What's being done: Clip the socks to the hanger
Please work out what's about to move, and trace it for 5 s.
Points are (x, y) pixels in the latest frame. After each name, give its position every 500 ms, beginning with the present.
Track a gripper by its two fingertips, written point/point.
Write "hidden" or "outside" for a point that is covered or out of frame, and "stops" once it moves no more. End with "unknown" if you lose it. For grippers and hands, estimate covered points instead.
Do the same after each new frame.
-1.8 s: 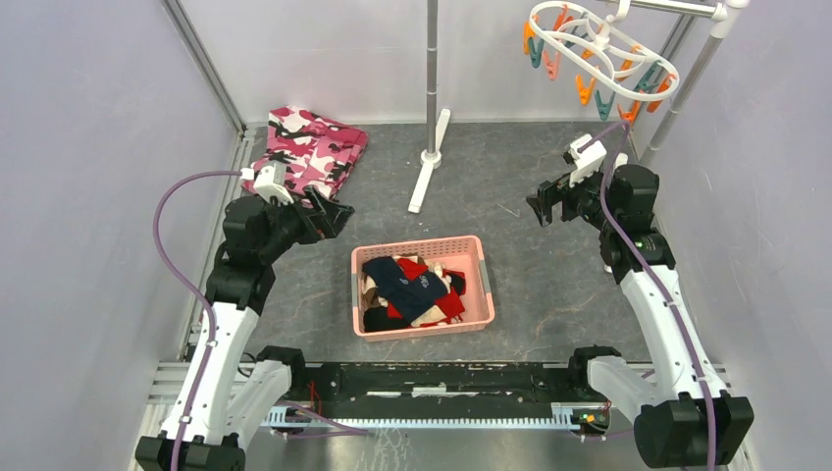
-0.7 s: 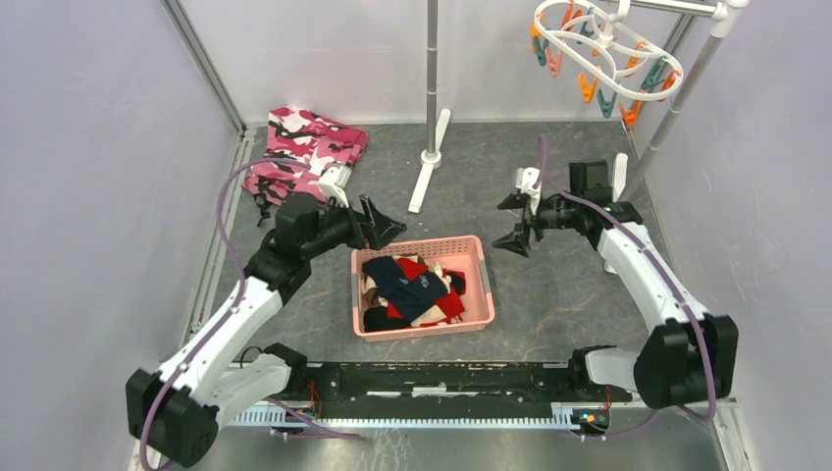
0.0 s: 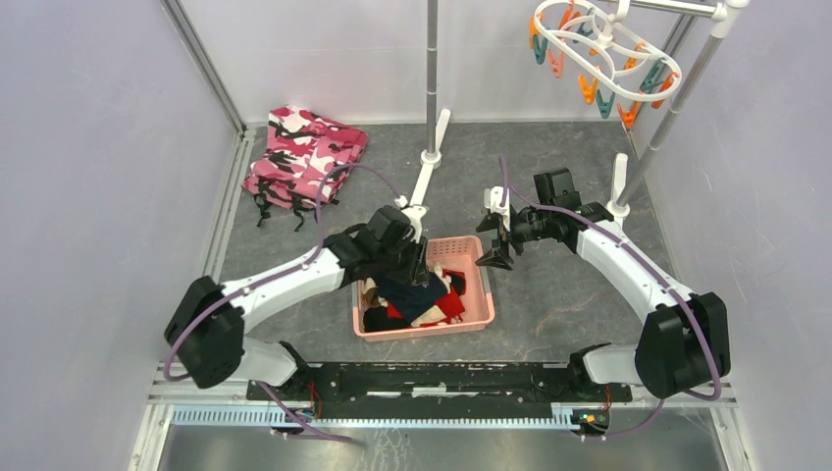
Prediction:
navy sock with red and beige cuff: (426, 286) (426, 286) (435, 270) (448, 247) (453, 239) (454, 242) (454, 246) (454, 248) (456, 254) stops
robot's left gripper: (418, 274)/(426, 277) (421, 276)/(430, 281) (432, 263)/(432, 263) (446, 233)/(446, 233) (452, 225)/(452, 225) (449, 222)/(449, 222) (452, 230)/(452, 230) (454, 232)/(454, 232) (437, 232)/(446, 232) (442, 235)/(458, 258) (442, 228)/(459, 250)
robot's right gripper: (476, 262)/(477, 231) (480, 265)/(480, 235) (483, 268)/(482, 236) (479, 274)/(472, 237) (472, 263)/(467, 228) (474, 255)/(473, 220) (471, 239)/(470, 211) (465, 239)/(465, 239) stops

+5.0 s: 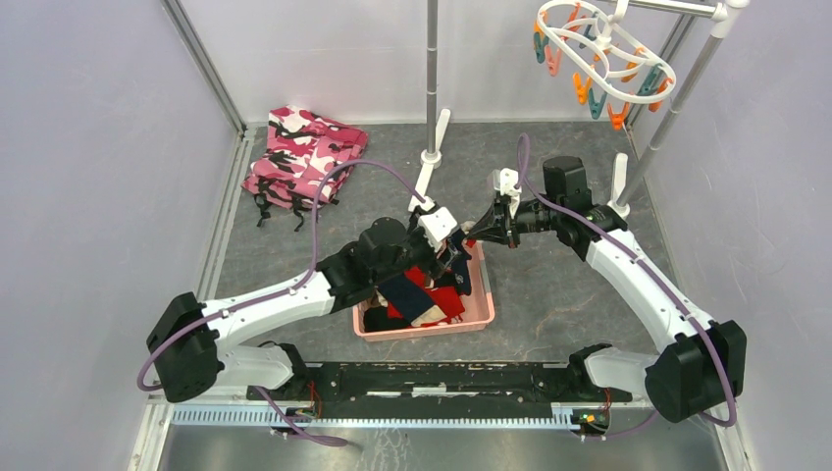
navy sock with red and beige cuff: (460, 259) (458, 260) (450, 261) (448, 259) (451, 255) (458, 249) (470, 256) (473, 264) (463, 260) (461, 226) (466, 234)
robot's left gripper: (443, 228)/(460, 250) (449, 226)/(466, 250) (455, 240)/(455, 240) (434, 239)/(434, 239) (444, 238)/(444, 238) (438, 243)/(442, 245) (420, 215)/(434, 245) (471, 234)/(479, 256) (468, 235)/(468, 235) (460, 211)/(460, 211) (464, 215)/(464, 215)
robot's right gripper: (467, 235)/(467, 235) (467, 235)/(467, 235) (467, 239)/(467, 234) (475, 259)/(473, 220) (467, 251)/(468, 221) (470, 234)/(470, 234) (487, 233)/(487, 233) (487, 238)/(487, 238) (494, 251)/(492, 219) (527, 190)/(542, 142) (574, 136)/(616, 103)

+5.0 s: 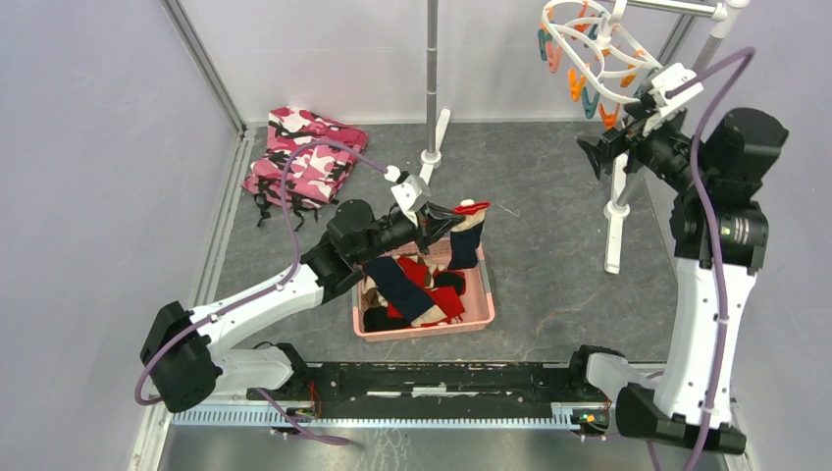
navy sock with red and beige cuff: (467, 235) (476, 242) (476, 240) (480, 237) (531, 254) (564, 255) (576, 249) (577, 253) (577, 275) (526, 265) (495, 215)
robot's left gripper: (465, 216)/(465, 216) (472, 220)/(472, 220) (474, 222)/(474, 222) (480, 221)/(480, 221) (538, 236)/(538, 236) (582, 243)/(582, 243) (582, 235)/(582, 235) (583, 236)/(583, 236) (584, 254)/(584, 254) (527, 231)/(527, 231) (500, 202)/(500, 202)
robot's right gripper: (581, 136)/(625, 106) (600, 136)/(636, 119) (591, 171)/(633, 144) (570, 182)/(610, 157) (534, 202)/(563, 178) (533, 187)/(561, 169) (540, 175)/(571, 158) (542, 184)/(574, 170) (550, 193)/(586, 179) (595, 137)/(647, 125) (589, 127)/(639, 122)

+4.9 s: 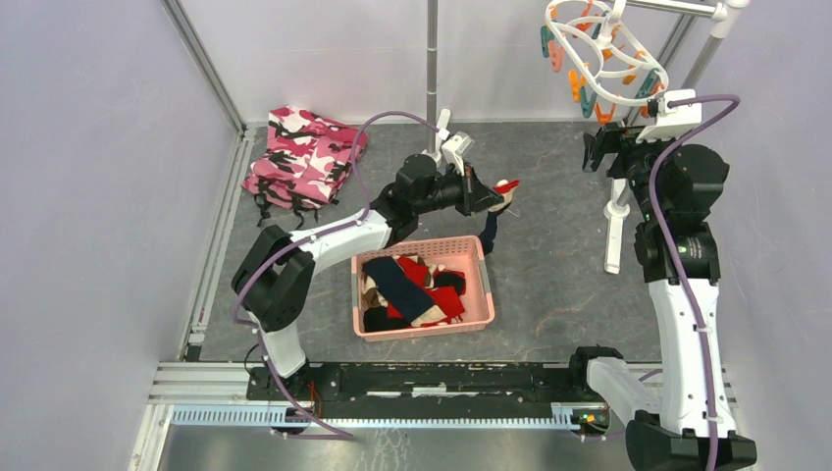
navy sock with red and beige cuff: (495, 215) (492, 217) (488, 218) (486, 214) (485, 213) (485, 212) (484, 213) (485, 210) (487, 205) (489, 199) (495, 196)
white clip hanger with coloured pegs: (603, 56) (603, 56) (603, 56) (603, 56) (603, 56) (604, 53) (587, 50) (572, 48) (559, 46) (547, 44) (547, 43)
metal drying stand with white feet: (572, 115) (572, 115) (572, 115) (572, 115) (572, 115) (572, 115) (570, 114) (566, 112) (561, 110) stops
robot's left gripper: (503, 199)/(503, 199) (496, 210)/(496, 210) (492, 205)/(492, 205) (490, 199)/(490, 199) (489, 199)/(489, 199) (490, 200)/(490, 200) (487, 201)/(487, 201) (477, 188)/(477, 188) (482, 185)/(482, 185) (488, 180)/(488, 180) (496, 176)/(496, 176)
robot's right gripper: (588, 131)/(636, 127) (598, 125)/(645, 120) (601, 89)/(652, 83) (608, 27)/(655, 25) (592, 28)/(632, 28) (608, 5)/(628, 5) (589, 4)/(596, 3) outside (548, 29)/(583, 17) (561, 119)/(613, 95) (563, 127)/(611, 111)

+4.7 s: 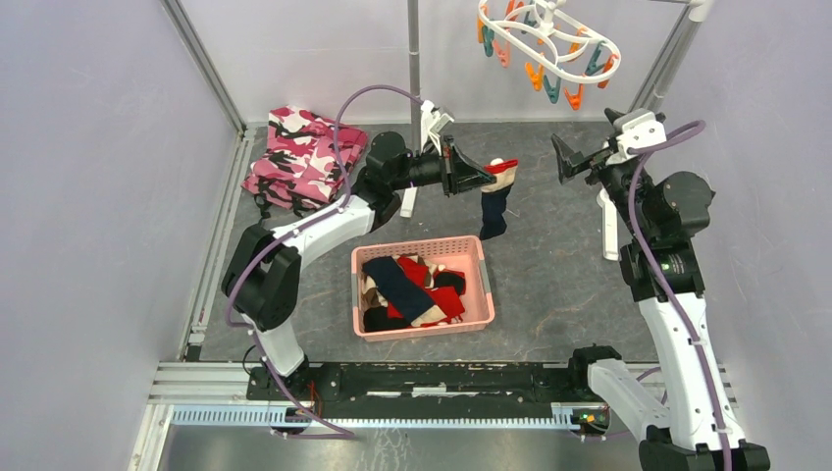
navy sock with red and beige cuff: (495, 196) (494, 196) (493, 195) (493, 195) (493, 195) (493, 195) (493, 195) (497, 192) (504, 187) (494, 190) (475, 196)
robot's left gripper: (496, 178)/(496, 178) (495, 175)/(495, 175) (493, 176)/(493, 176) (493, 177)/(493, 177) (493, 176)/(493, 176) (493, 177)/(493, 177) (493, 177)/(493, 177) (494, 174)/(494, 174) (506, 164)/(506, 164) (507, 164)/(507, 164) (481, 179)/(481, 179)
robot's right gripper: (556, 133)/(606, 109) (571, 82)/(617, 71) (562, 97)/(602, 89) (560, 90)/(600, 82) (560, 91)/(597, 84) (558, 93)/(594, 87) (562, 92)/(586, 88) (569, 90)/(579, 88) (564, 89)/(576, 86) (557, 98)/(588, 90) (557, 138)/(604, 126)

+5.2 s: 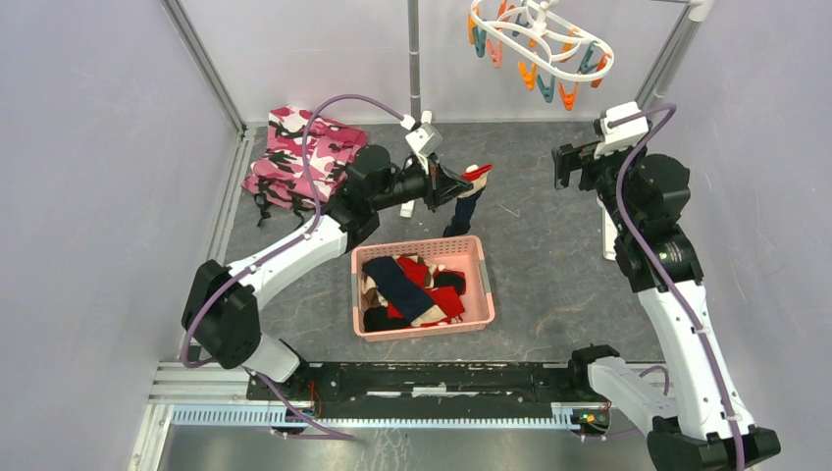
navy sock with red and beige cuff: (467, 199) (467, 198) (467, 196) (475, 196) (483, 195) (478, 203) (472, 210) (475, 220) (477, 221) (500, 214) (550, 203)
robot's left gripper: (472, 184)/(472, 184) (463, 189)/(463, 189) (469, 179)/(469, 179) (477, 178)/(477, 178) (484, 179)/(484, 179) (492, 182)/(492, 182) (475, 200)/(475, 200) (475, 219)/(475, 219) (477, 216)/(477, 216) (469, 175)/(476, 200) (481, 136)/(491, 156)
robot's right gripper: (555, 148)/(603, 133) (540, 160)/(584, 140) (550, 145)/(597, 132) (559, 90)/(603, 86) (568, 92)/(605, 88) (538, 169)/(578, 151) (509, 223)/(537, 189) (490, 228)/(506, 196) (488, 213)/(489, 211) (507, 197)/(507, 197) (566, 187)/(566, 187)

